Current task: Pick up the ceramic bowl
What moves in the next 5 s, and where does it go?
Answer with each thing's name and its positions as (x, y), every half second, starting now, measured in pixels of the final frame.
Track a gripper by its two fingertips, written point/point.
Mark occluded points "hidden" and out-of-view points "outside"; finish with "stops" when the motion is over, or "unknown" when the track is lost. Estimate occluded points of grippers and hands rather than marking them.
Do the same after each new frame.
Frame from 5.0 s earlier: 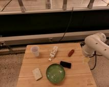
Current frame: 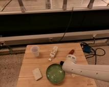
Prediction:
robot's right gripper: (73, 75)/(62, 66) (72, 75)/(62, 66) (71, 75)/(61, 66) (71, 74)/(61, 66) (69, 73)/(61, 66) (66, 69)/(64, 67) (66, 67)/(64, 66) (66, 66)/(64, 65) (66, 66)/(63, 64) (67, 67)/(61, 63) (65, 65)/(62, 63)

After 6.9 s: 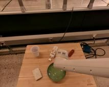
green ceramic bowl: (57, 72) (57, 72) (57, 72) (57, 72) (57, 72) (56, 72) (57, 72) (57, 71) (58, 69) (59, 69) (59, 68)
robot's right gripper: (63, 62)/(61, 61) (70, 67)/(61, 64) (74, 72)/(61, 67) (72, 74)/(59, 70) (71, 76)/(59, 72) (68, 75)/(61, 73) (65, 74)/(64, 74) (65, 72)/(65, 72) (66, 69)/(65, 69) (67, 68)/(66, 68) (67, 68)/(66, 67)

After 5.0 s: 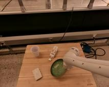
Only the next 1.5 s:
robot's right gripper: (67, 68)/(66, 67) (67, 67)/(66, 66) (67, 66)/(66, 66) (67, 65)/(66, 65)

